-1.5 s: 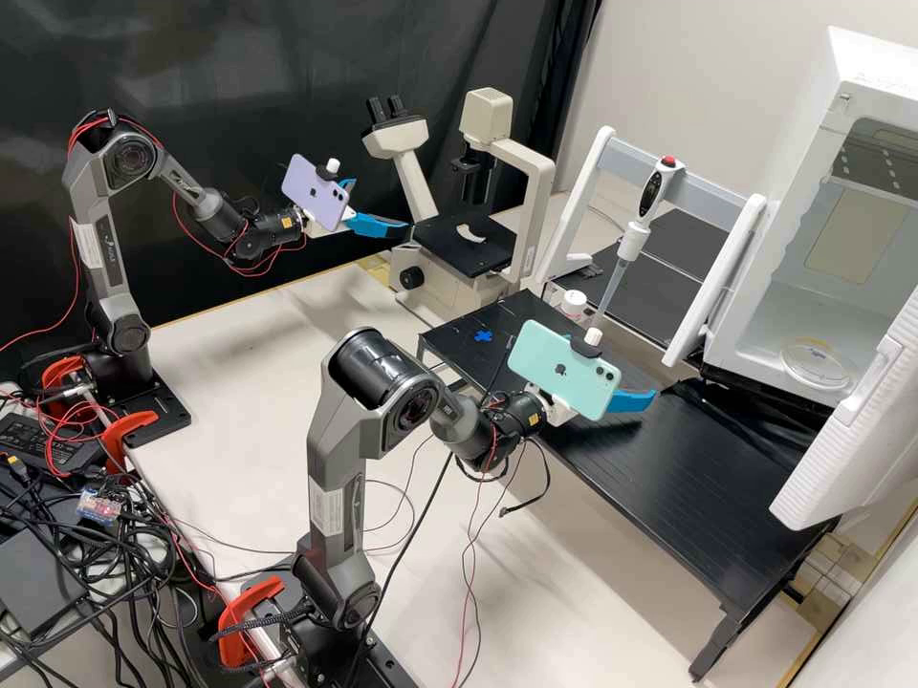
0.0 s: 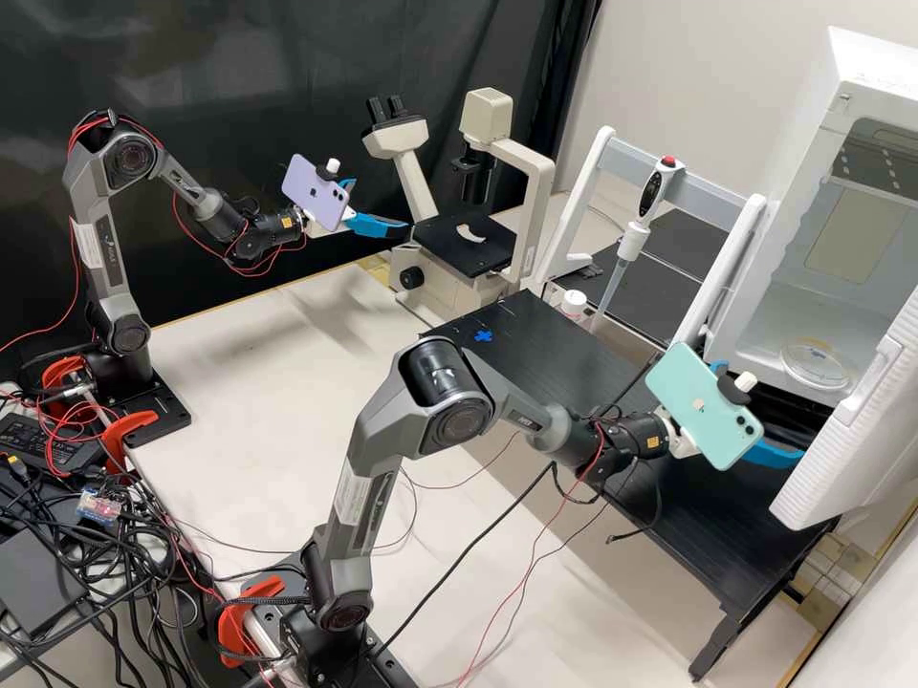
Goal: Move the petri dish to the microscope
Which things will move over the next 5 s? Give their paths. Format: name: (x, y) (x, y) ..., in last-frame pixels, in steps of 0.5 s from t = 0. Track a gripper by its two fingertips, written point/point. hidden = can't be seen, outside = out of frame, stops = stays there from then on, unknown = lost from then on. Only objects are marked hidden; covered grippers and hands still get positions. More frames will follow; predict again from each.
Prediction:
clear petri dish: (815, 364) (815, 364) (815, 364) (815, 364) (815, 364) (815, 365) (812, 367) (798, 370) (784, 372) (707, 350) (598, 311)
robot's right gripper: (797, 455)/(735, 373) (842, 423)/(777, 342) (838, 411)/(771, 340) (838, 395)/(795, 349) (835, 393)/(792, 346) (833, 399)/(792, 351) (831, 404)/(790, 356) (835, 410)/(793, 360) (820, 419)/(776, 365) (730, 385)/(682, 335) (621, 331)/(568, 299)

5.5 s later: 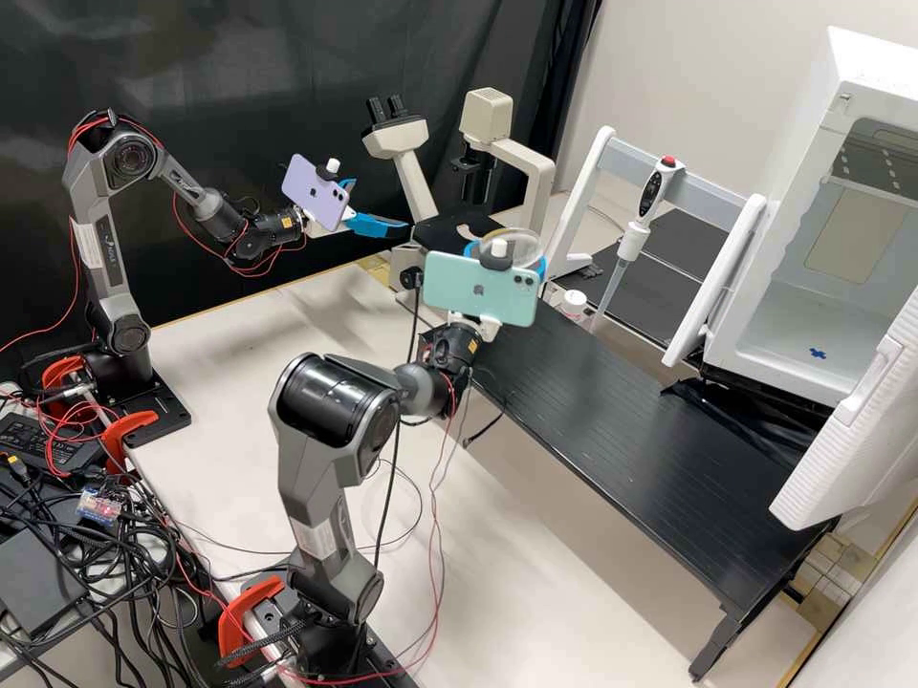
robot's right gripper: (539, 265)/(483, 250) (500, 254)/(447, 244) (485, 248)/(435, 239) (488, 249)/(441, 237) (497, 246)/(450, 235) (505, 248)/(459, 236) (505, 257)/(459, 244) (499, 263)/(453, 250) (480, 256)/(433, 246) (490, 256)/(425, 242) (495, 259)/(423, 244)

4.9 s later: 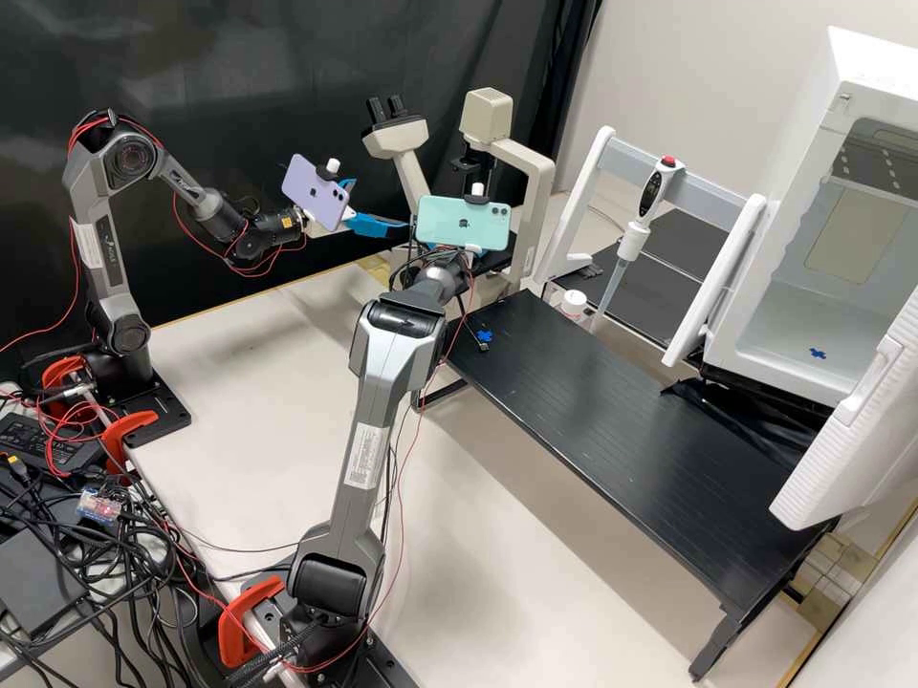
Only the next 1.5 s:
robot's right gripper: (494, 259)/(422, 244) (503, 261)/(431, 245) (501, 265)/(426, 249) (483, 271)/(397, 261)

